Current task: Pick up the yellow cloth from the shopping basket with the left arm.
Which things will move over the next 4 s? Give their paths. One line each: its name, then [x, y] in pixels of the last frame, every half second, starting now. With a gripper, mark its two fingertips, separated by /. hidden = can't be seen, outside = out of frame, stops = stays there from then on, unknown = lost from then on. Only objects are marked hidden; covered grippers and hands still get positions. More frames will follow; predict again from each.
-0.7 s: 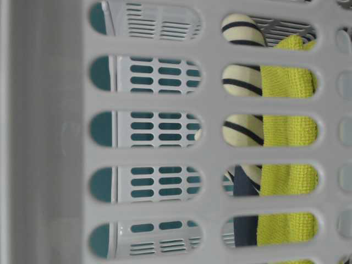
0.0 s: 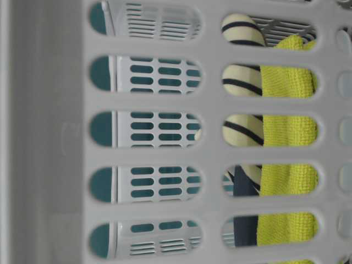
black robot gripper: outside outside [246, 142]/[212, 212] [308, 154]/[304, 180] outside outside outside outside outside

